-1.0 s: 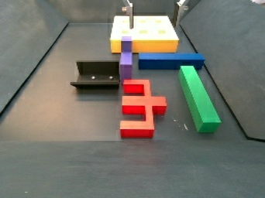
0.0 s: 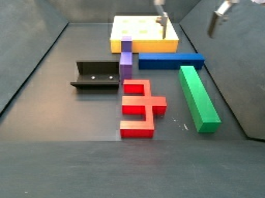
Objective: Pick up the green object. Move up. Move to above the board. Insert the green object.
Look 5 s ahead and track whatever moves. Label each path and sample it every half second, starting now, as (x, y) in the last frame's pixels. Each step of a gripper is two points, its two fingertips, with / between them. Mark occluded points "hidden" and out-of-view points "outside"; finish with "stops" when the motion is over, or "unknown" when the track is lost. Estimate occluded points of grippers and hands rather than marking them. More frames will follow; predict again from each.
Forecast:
long green block: (198, 97) (198, 97) (198, 97) (198, 97) (198, 97) (201, 97) (198, 95) (198, 92) (197, 90) (207, 71) (232, 25)
gripper: (163, 35)/(207, 35) (173, 52)/(213, 51) (175, 72)/(211, 71) (183, 85)/(216, 85) (183, 95)/(215, 93) (187, 94)/(208, 93) (188, 91)/(203, 91) (187, 90)/(201, 90) (186, 91)/(201, 91) (191, 76)/(206, 76) (212, 17)/(233, 17)

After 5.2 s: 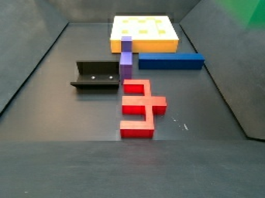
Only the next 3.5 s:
long green block: (242, 6) hidden hidden hidden hidden (138, 4) (145, 11) (153, 19)
gripper: outside outside outside outside outside outside (143, 11)/(153, 11) (147, 17)/(156, 17)

